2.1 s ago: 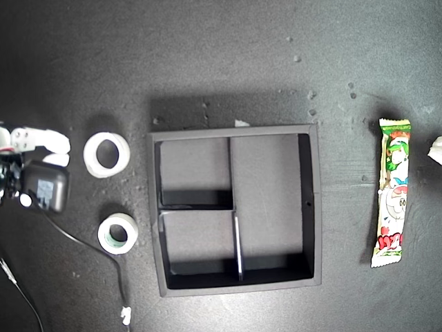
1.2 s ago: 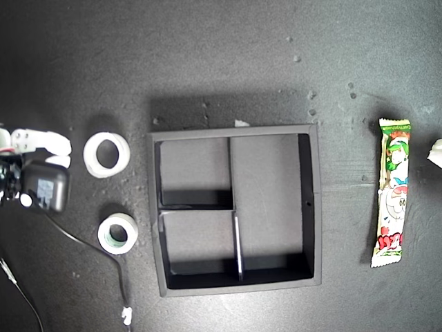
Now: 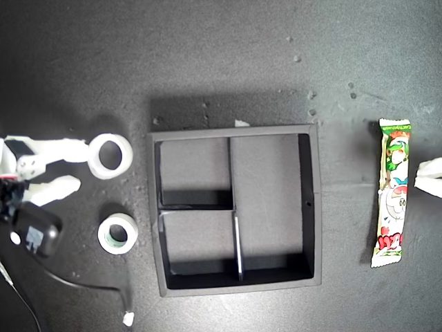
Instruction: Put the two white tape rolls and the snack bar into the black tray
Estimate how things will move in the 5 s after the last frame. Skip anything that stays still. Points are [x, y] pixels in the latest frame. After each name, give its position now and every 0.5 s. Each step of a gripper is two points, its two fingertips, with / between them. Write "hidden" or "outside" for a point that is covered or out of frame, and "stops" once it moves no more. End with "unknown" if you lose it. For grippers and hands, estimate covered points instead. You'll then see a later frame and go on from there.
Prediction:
thin white tape roll: [110, 156] [112, 157] [112, 157] [112, 157] [112, 157] [112, 157] [109, 154] [106, 150] [118, 152] [175, 174] [180, 174]
robot's left gripper: [82, 184]/[87, 168] [86, 188]/[92, 172] [84, 203]/[91, 188] [92, 196]/[100, 179] [97, 180]/[106, 162] [103, 178]/[112, 162] [105, 170]/[110, 160] [103, 169]/[105, 164] [115, 174]/[117, 169] [164, 196]/[168, 191] [170, 197]/[173, 192]
robot's right gripper: [414, 181]/[414, 181] [415, 148]/[415, 148] [409, 150]/[409, 150] [412, 172]/[412, 170] [419, 191]/[419, 186] [423, 191]/[419, 178] [427, 197]/[420, 188] [425, 199]/[394, 190] [427, 204]/[394, 193] [410, 193]/[388, 183] [400, 187]/[388, 181]

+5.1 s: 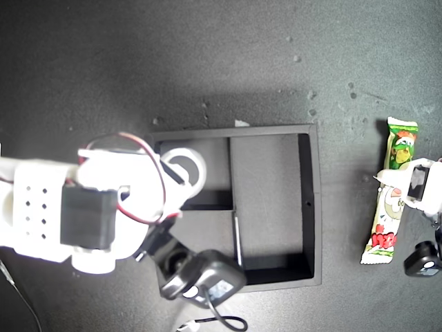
colourful wrapped snack bar: [392, 191] [396, 187] [405, 190] [407, 196] [337, 179] [302, 182] [280, 188] [279, 187] [282, 187] [280, 186] [275, 182]
robot's left gripper: [170, 193]/[173, 188] [176, 193]/[188, 177] [167, 203]/[180, 187] [145, 212]/[156, 195] [100, 233]/[109, 219] [102, 261]/[111, 249] [104, 260]/[112, 249] [110, 258]/[119, 246] [113, 253]/[122, 241] [117, 249]/[126, 237] [116, 246]/[117, 243]
robot's right gripper: [401, 188]/[391, 183] [409, 188]/[392, 180] [409, 187]/[406, 186] [407, 191]/[404, 190] [334, 167]/[330, 167] [297, 172]/[294, 172] [275, 177]/[272, 177] [277, 177]/[274, 176] [279, 177]/[277, 176] [279, 176]/[265, 174] [305, 168]/[282, 165]

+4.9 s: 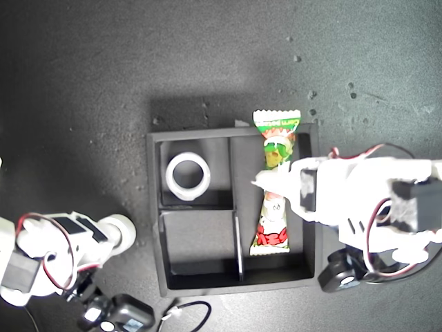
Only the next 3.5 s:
thick white tape roll: [115, 235] [147, 251] [187, 244] [194, 242] stops
robot's left gripper: [115, 245]/[117, 243] [147, 266]/[149, 265] [182, 262]/[185, 260] [197, 263]/[209, 252] [164, 243]/[167, 239] [93, 196]/[94, 195] [76, 177]/[76, 176] [75, 174]/[75, 174]
robot's right gripper: [294, 177]/[272, 174] [313, 154]/[304, 150] [332, 138]/[332, 138] [355, 158]/[355, 158] [440, 166]/[440, 165] outside [437, 153]/[437, 153] [431, 144]/[431, 144]

